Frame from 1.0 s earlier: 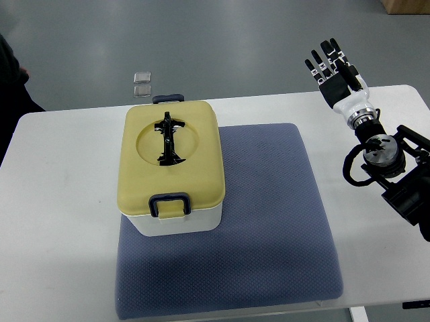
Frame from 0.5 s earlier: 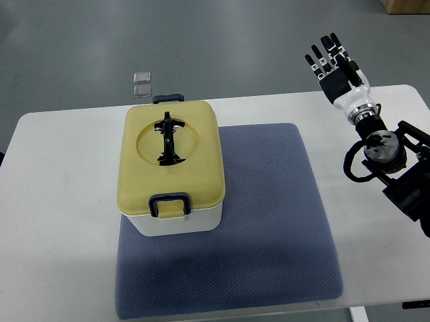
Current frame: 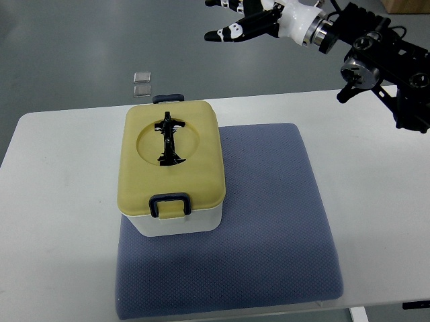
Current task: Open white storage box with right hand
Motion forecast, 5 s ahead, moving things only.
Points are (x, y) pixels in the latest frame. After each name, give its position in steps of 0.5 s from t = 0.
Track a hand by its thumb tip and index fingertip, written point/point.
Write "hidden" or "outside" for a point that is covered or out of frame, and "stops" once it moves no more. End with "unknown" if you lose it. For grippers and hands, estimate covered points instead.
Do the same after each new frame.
yellow box lid with black handle: (171, 156) (171, 156) (171, 156) (171, 156) (190, 141) (222, 115) (254, 89) (308, 126) (297, 172) (277, 176) (277, 185)
white and black robot hand: (206, 37)/(207, 3) (214, 121)/(157, 91) (194, 130)/(139, 97) (179, 133)/(133, 113) (194, 115)/(155, 106) (226, 86)/(192, 78) (258, 57)/(228, 50) (312, 100)/(286, 94) (302, 150)/(278, 146) (282, 156)/(259, 152) (286, 170)/(246, 141)

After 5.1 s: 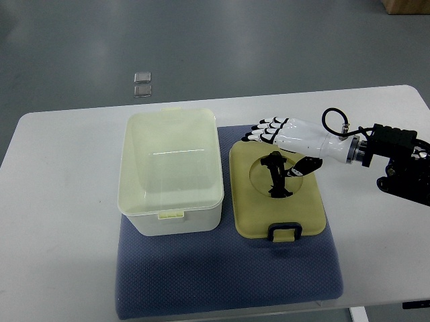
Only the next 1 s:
white and black robot hand: (287, 173)/(243, 139) (308, 87)/(282, 33) outside

